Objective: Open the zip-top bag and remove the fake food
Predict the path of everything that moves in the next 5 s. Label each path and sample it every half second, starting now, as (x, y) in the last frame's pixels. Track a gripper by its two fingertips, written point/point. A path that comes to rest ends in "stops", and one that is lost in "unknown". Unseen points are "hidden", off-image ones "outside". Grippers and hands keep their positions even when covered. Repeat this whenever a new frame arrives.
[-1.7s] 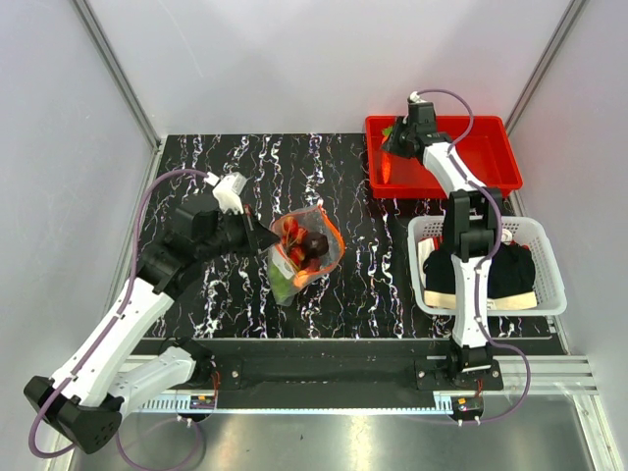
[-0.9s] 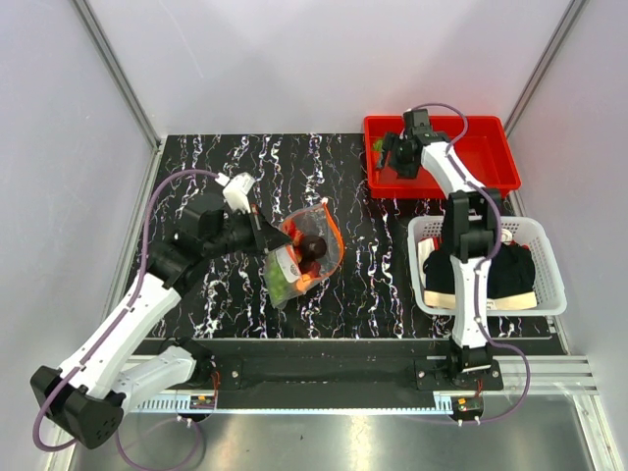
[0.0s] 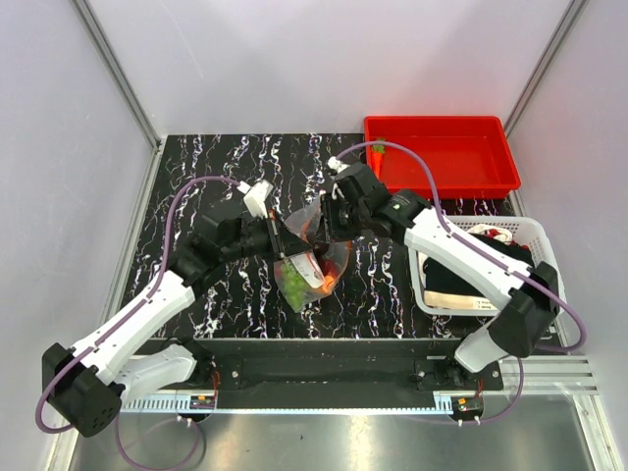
dark purple round toy fruit: (319, 247) hidden hidden hidden (324, 223) (374, 160) (391, 160) (398, 165) hidden hidden (399, 165)
red toy lychee bunch with leaf: (305, 243) (309, 250) (308, 253) (305, 253) (302, 253) (302, 258) stops
green toy grapes: (293, 285) (303, 286) (308, 285) (303, 285) (297, 286) stops
robot's left gripper: (310, 245)/(310, 245) (317, 246)/(317, 246) (326, 249)/(326, 249) (313, 246)/(313, 246) (305, 247)/(305, 247) (302, 249)/(302, 249) (300, 248)/(300, 248) (305, 249)/(305, 249) (306, 250)/(306, 250) (305, 249)/(305, 249) (307, 244)/(307, 244)
robot's right gripper: (317, 238)/(322, 238) (307, 251)/(327, 249) (301, 244)/(319, 243) (302, 244)/(317, 242) (313, 234)/(328, 231) (368, 163)/(384, 165) (394, 167)/(408, 170) (386, 164)/(410, 169) (394, 171)/(421, 178) (321, 207)/(333, 203) (302, 244)/(309, 242)

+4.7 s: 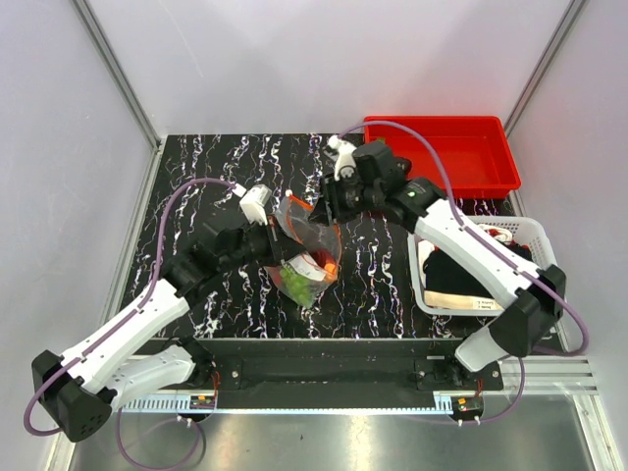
clear zip-top bag with orange seal: (304, 253) (305, 255) (305, 255) (302, 255) (294, 255) (290, 255) stops
red toy lychee bunch with leaf: (304, 258) (304, 258) (303, 257) (300, 253) (295, 247) (294, 242) (302, 233) (348, 178) (406, 159) (427, 162) (429, 164)
green toy grapes: (296, 285) (297, 283) (299, 283) (297, 284) (288, 289) (282, 291) (278, 290) stops
robot's left gripper: (305, 247)/(305, 247) (309, 244)/(309, 244) (310, 244)/(310, 244) (312, 243)/(312, 243) (296, 250)/(296, 250) (293, 257)/(293, 257) (290, 257)/(290, 257) (287, 255)/(287, 255) (289, 254)/(289, 254) stops
robot's right gripper: (310, 219)/(318, 216) (297, 248)/(306, 246) (289, 254)/(299, 252) (285, 262)/(285, 262) (289, 248)/(289, 248) (296, 244)/(296, 244) (315, 229)/(315, 229) (360, 177)/(360, 177) (426, 156)/(426, 156) (437, 165)/(437, 165) (430, 162)/(448, 168)

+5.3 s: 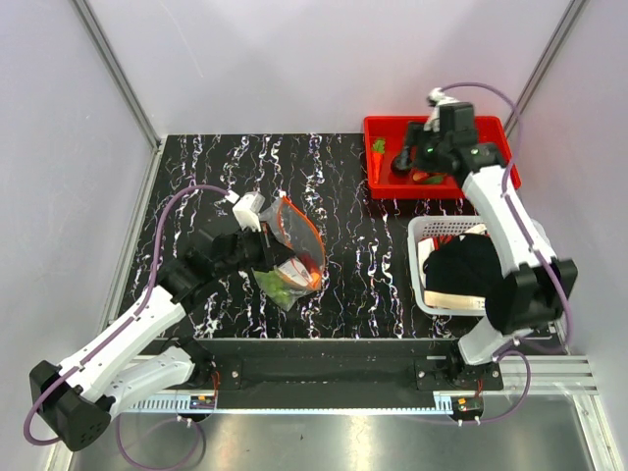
clear zip-top bag with orange seal: (289, 253) (292, 252) (292, 254) (297, 260) (294, 270) (293, 273) (297, 265) (303, 255) (307, 249) (307, 250) (304, 245)
orange and maroon toy food slice: (298, 272) (300, 272) (301, 273) (301, 277) (297, 284) (294, 288) (300, 278) (307, 266) (308, 261) (307, 258) (322, 252)
green toy grapes: (273, 288) (274, 286) (273, 285) (266, 282) (262, 288) (260, 290) (265, 287) (282, 282) (292, 280) (289, 283) hidden
robot's left gripper: (294, 252)/(294, 252) (298, 249)/(298, 249) (301, 249)/(301, 249) (307, 251)/(307, 251) (313, 261)/(313, 261) (313, 268)/(313, 268) (309, 269)/(309, 269) (307, 271)/(307, 271) (313, 275)/(313, 275) (308, 271)/(308, 271) (297, 264)/(297, 264)
robot's right gripper: (398, 161)/(419, 163) (314, 225)/(321, 222) (311, 256)/(314, 255) (308, 273)/(320, 269) (303, 285)/(320, 282) (300, 288)/(301, 289) (307, 271)/(307, 271) (324, 275)/(324, 275) (318, 257)/(318, 257) (318, 261)/(318, 261) (345, 272)/(345, 272)

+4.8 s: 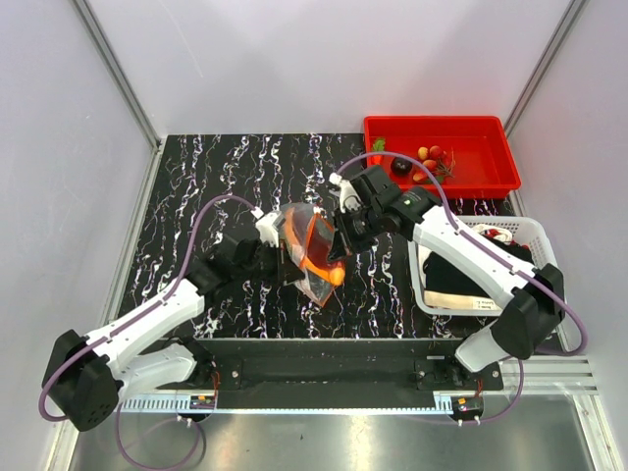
clear zip-top bag with orange seal: (310, 252) (289, 233) (280, 233) (282, 235) (286, 235) (288, 234) (291, 234) (295, 234) (299, 237) (302, 246) (300, 257)
orange and maroon toy food slice: (314, 250) (341, 248) (387, 203) (451, 171) (478, 153) (472, 156) (477, 158) stops
green toy grapes: hidden (292, 244) (286, 245) (289, 245) (292, 242) (293, 241) (294, 242) (296, 244) (298, 256) (296, 276) (292, 281)
robot's left gripper: (303, 274)/(303, 274) (276, 250)/(276, 250) (265, 249)/(265, 249) (271, 253)/(271, 253) (281, 253)/(281, 253) (284, 254)/(284, 254) (288, 251)/(288, 251) (291, 249)/(291, 249) (293, 246)/(293, 246) (299, 246)/(299, 246) (301, 247)/(301, 247)
robot's right gripper: (331, 259)/(331, 259) (371, 272)/(371, 272) (410, 201)/(410, 201) (477, 174)/(477, 174) (483, 168)/(483, 168) (460, 164)/(480, 166) (442, 160)/(465, 167) (307, 227)/(317, 223) (292, 236)/(292, 236) (291, 250)/(296, 249) (285, 263)/(294, 262)

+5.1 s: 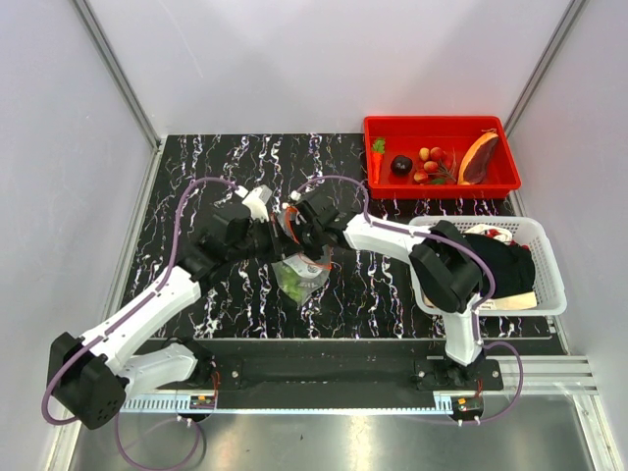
clear zip-top bag with orange seal: (300, 258) (298, 261) (296, 255) (285, 253) (276, 251) (275, 251) (276, 251) (276, 252) (274, 251) (268, 248) (268, 241)
green toy grapes: (291, 282) (288, 284) (289, 277) (293, 258) (294, 242) (333, 188) (425, 143) (453, 138) (457, 145) stops
robot's left gripper: (301, 248)/(301, 248) (301, 255)/(301, 255) (291, 257)/(291, 257) (282, 258)/(282, 258) (271, 256)/(271, 256) (273, 260)/(273, 260) (277, 261)/(277, 261) (278, 263)/(278, 263) (281, 255)/(281, 255) (279, 247)/(302, 244) (269, 258)/(292, 260)
robot's right gripper: (285, 264)/(294, 263) (282, 270)/(292, 269) (290, 266)/(290, 266) (293, 249)/(293, 249) (299, 238)/(300, 238) (338, 159)/(338, 159) (439, 122)/(439, 123) (465, 133)/(469, 135) (458, 139)/(476, 150) (371, 182)/(396, 185) (351, 247)/(379, 247)

